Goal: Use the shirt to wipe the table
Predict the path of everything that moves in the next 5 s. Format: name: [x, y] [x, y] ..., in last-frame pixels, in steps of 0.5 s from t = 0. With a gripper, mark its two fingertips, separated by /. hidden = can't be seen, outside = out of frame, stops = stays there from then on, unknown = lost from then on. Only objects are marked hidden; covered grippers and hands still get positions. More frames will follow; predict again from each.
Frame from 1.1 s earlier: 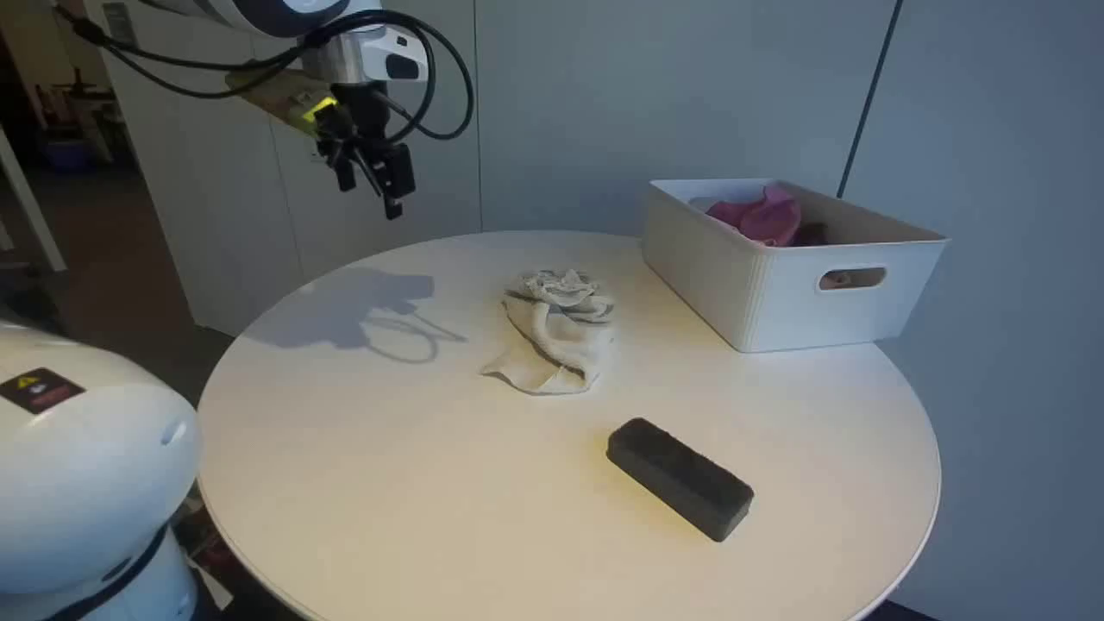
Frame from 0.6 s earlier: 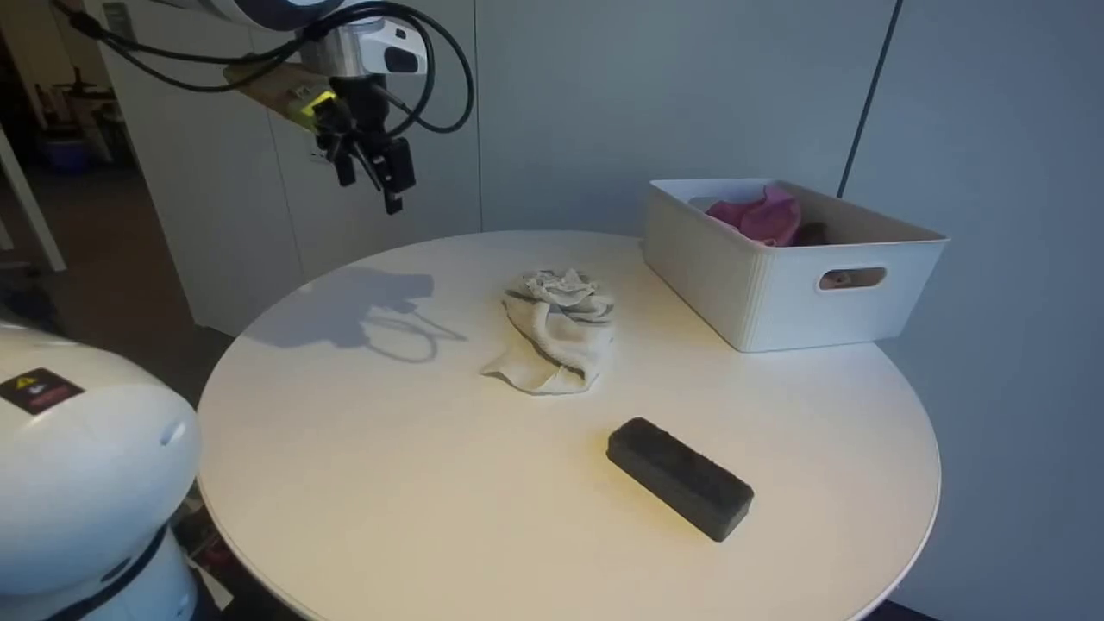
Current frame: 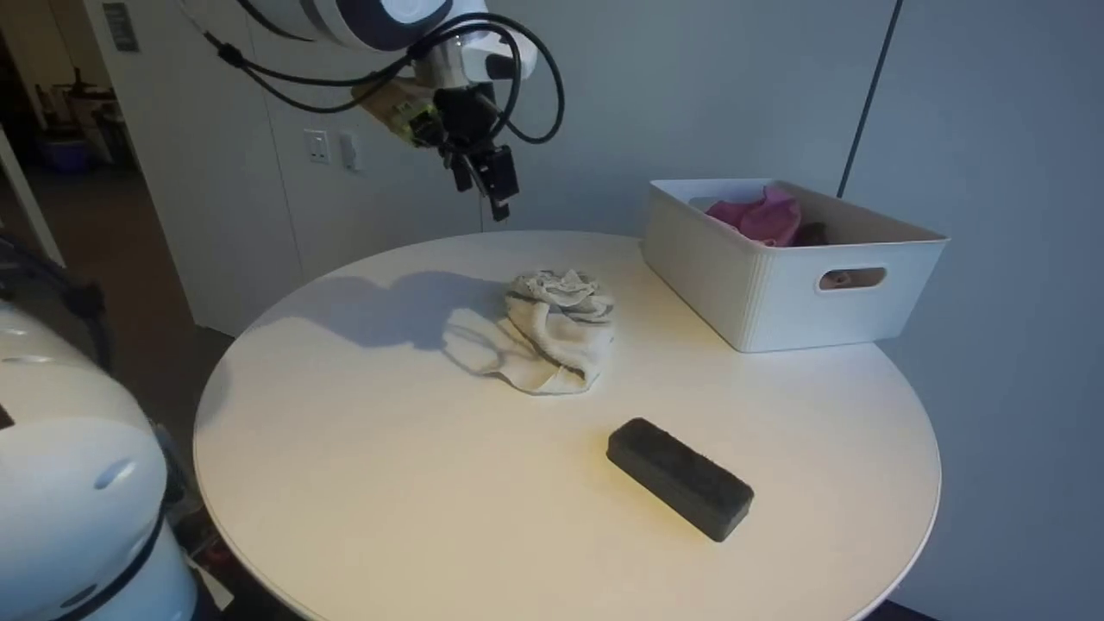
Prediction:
off-white shirt: [557, 331] [557, 331] [558, 331] [558, 331] [552, 332] [538, 338] [484, 347] [478, 367] [511, 380] [526, 345] [542, 321]
gripper: [503, 217]/[468, 192] [573, 257]/[541, 232] [585, 307]/[557, 282] [568, 301]/[554, 286] [567, 310]/[562, 305] [550, 317]/[545, 310] [445, 310]/[438, 303] [461, 331]/[454, 326] [505, 360]/[499, 353] [526, 308]/[519, 302] [549, 275]/[543, 271]

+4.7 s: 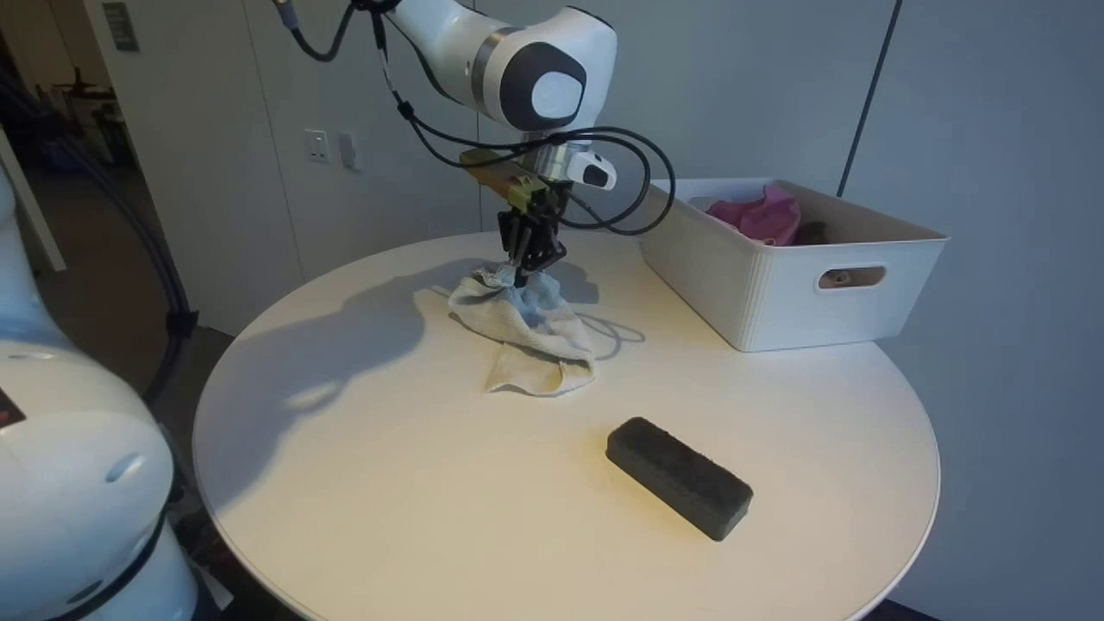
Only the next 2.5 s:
off-white shirt: [528, 328] [549, 318] [563, 322] [550, 340] [520, 343] [499, 335]
gripper: [521, 290]/[514, 284] [563, 278]/[556, 274] [588, 302]/[583, 297] [573, 322]/[567, 316] [516, 276]/[508, 271] [501, 270]/[493, 265]

